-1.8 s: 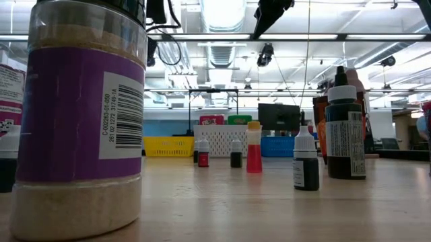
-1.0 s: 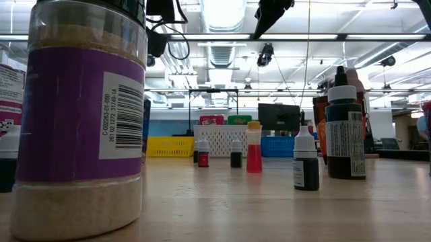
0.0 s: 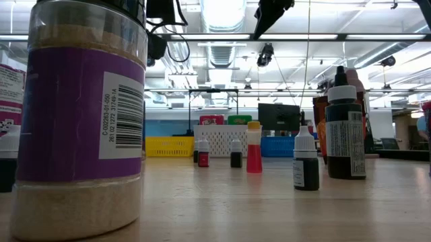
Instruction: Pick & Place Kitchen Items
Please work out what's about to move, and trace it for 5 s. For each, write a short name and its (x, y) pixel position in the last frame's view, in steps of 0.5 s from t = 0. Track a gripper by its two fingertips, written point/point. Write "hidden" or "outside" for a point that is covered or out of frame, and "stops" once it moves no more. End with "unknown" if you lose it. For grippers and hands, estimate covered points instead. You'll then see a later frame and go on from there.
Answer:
blue Frosted Flakes cereal box: (131, 132) (133, 132) (133, 132) (133, 132) (134, 131) (136, 123) (149, 92) (171, 60) (180, 58) (189, 57) (193, 57)
robot's left gripper: (122, 98)/(129, 96) (122, 108)/(128, 109) (123, 115)/(128, 117) (119, 125)/(124, 128) (121, 126)/(125, 127) (122, 121)/(123, 120) (148, 86)/(138, 86) (172, 55)/(169, 55) (177, 59)/(177, 56) (186, 56)/(188, 53) (188, 59)/(188, 56)
robot's right gripper: (256, 38)/(254, 40) (255, 39)/(254, 40) (255, 39)/(255, 40) (255, 38)/(254, 40) (255, 38)/(254, 40) (255, 39)/(255, 39) (260, 37)/(259, 39) (253, 35)/(253, 36) (233, 41)/(233, 41) (227, 33)/(226, 36) (214, 20)/(212, 30)

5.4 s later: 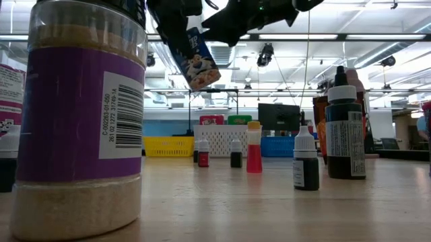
blue Frosted Flakes cereal box: (195, 60) (195, 60) (197, 59) (199, 59) (200, 60) (202, 61) (208, 69) (214, 80) (224, 88) (235, 96) (246, 103)
robot's left gripper: (189, 61)/(189, 58) (190, 60)/(190, 57) (192, 59)/(192, 56) (193, 58)/(194, 55) (193, 58)/(193, 55) (182, 55)/(180, 52) (160, 38)/(162, 31) (151, 57)/(154, 51) (151, 60)/(155, 53) (155, 55)/(159, 48) (155, 55)/(159, 47)
robot's right gripper: (202, 24)/(200, 35) (193, 28)/(192, 38) (193, 31)/(192, 39) (193, 32)/(192, 38) (193, 33)/(192, 38) (196, 36)/(195, 41) (200, 49)/(201, 53) (204, 61)/(208, 64) (224, 71)/(230, 73) (242, 69)/(248, 71) (243, 82)/(248, 84)

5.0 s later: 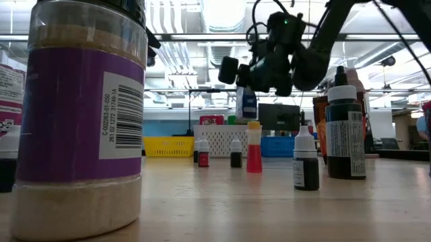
blue Frosted Flakes cereal box: (246, 103) (247, 112) (248, 121) (247, 128) (246, 132) stops
robot's left gripper: (155, 55)/(159, 47) (154, 56)/(158, 48) (154, 56)/(158, 48) (154, 56)/(158, 48) (154, 56)/(158, 48) (154, 56)/(158, 48) (154, 56)/(158, 48) (150, 60)/(153, 53) (114, 62)/(105, 50) (55, 73)/(41, 58) (20, 87)/outside
robot's right gripper: (243, 82)/(248, 84) (241, 91)/(246, 92) (243, 96)/(248, 97) (243, 106)/(248, 107) (241, 111)/(249, 112) (237, 109)/(250, 111) (240, 71)/(253, 71) (253, 20)/(261, 19) (260, 14)/(263, 14) stops

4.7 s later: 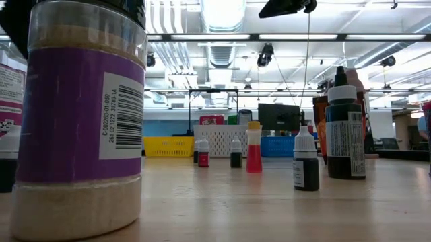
robot's left gripper: (45, 77)/(28, 63) (7, 89)/outside (7, 83)/outside (37, 67)/(10, 46) (48, 71)/(15, 53) (19, 63)/outside (10, 63)/outside outside outside outside outside
robot's right gripper: (259, 16)/(261, 17) (259, 17)/(261, 18) (258, 17)/(262, 18) (259, 17)/(261, 17) (259, 17)/(261, 18) (259, 19)/(263, 19) (259, 19)/(262, 19) (260, 19)/(262, 19) (259, 20)/(264, 21) (256, 20)/(264, 24) (256, 22)/(265, 25)

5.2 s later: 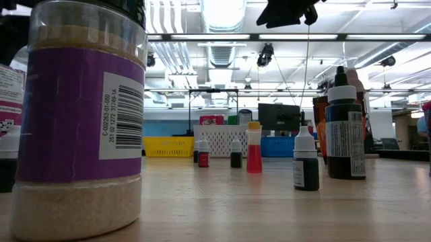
magenta cereal box: (3, 123) (3, 123) (3, 123) (5, 122) (10, 118) (55, 103) (150, 77) (205, 78) (215, 90) (222, 104) (225, 116)
robot's left gripper: outside outside outside outside outside (59, 87)/(50, 84) (153, 63)/(160, 58) (194, 76)/(203, 70) (202, 84)/(213, 81) (214, 93)/(225, 90) (212, 103)/(224, 100)
robot's right gripper: (257, 24)/(265, 27) (257, 24)/(266, 27) (257, 24)/(265, 27) (258, 24)/(265, 26) (259, 24)/(264, 26) (260, 25)/(263, 26) (265, 31)/(268, 32) (281, 20)/(286, 21) (287, 20)/(290, 20) (286, 21)/(292, 21) (287, 23)/(293, 23)

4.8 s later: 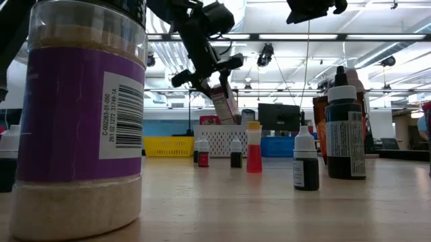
magenta cereal box: (225, 110) (224, 126) (227, 130) (230, 132) (233, 133) stops
robot's left gripper: (213, 99)/(225, 96) (215, 116)/(227, 113) (218, 121)/(230, 118) (220, 120)/(232, 116) (226, 118)/(242, 112) (217, 90)/(231, 84) (201, 45)/(212, 38) (171, 34)/(175, 20) (149, 20)/(151, 6) (147, 18)/(149, 2) (147, 19)/(149, 1)
robot's right gripper: (287, 23)/(293, 23) (286, 25)/(293, 25) (287, 30)/(292, 30) (287, 30)/(291, 30) (286, 30)/(293, 30) (286, 30)/(293, 30) (289, 32)/(292, 33) (315, 10)/(316, 10) outside stops

